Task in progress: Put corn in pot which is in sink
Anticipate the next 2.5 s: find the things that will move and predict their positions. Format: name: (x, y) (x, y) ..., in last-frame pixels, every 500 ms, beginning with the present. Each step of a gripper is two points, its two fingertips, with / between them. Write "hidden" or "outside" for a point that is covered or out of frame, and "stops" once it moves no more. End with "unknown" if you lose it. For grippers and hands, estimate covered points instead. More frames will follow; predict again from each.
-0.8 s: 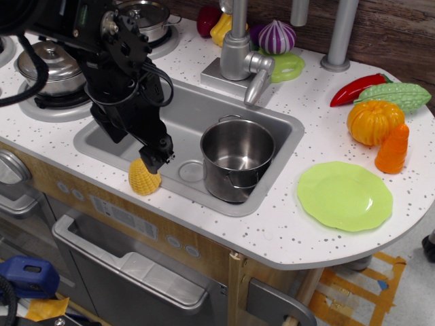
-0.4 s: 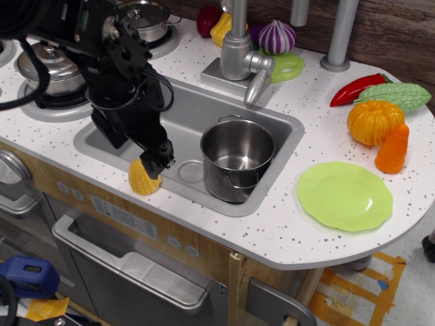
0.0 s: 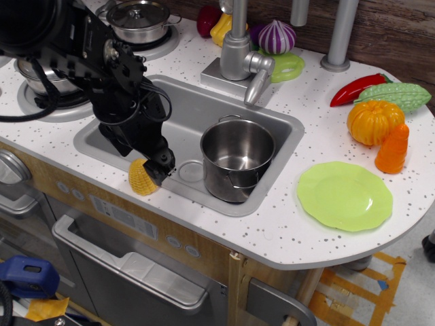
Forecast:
yellow toy corn: (144, 177) (142, 177) (140, 177) (146, 172) (187, 147) (228, 122)
black robot gripper: (124, 153)/(158, 182) (123, 159)/(155, 184) (122, 165)/(152, 186) (130, 166)/(158, 183) (172, 141)/(199, 158) (214, 117)/(241, 133)

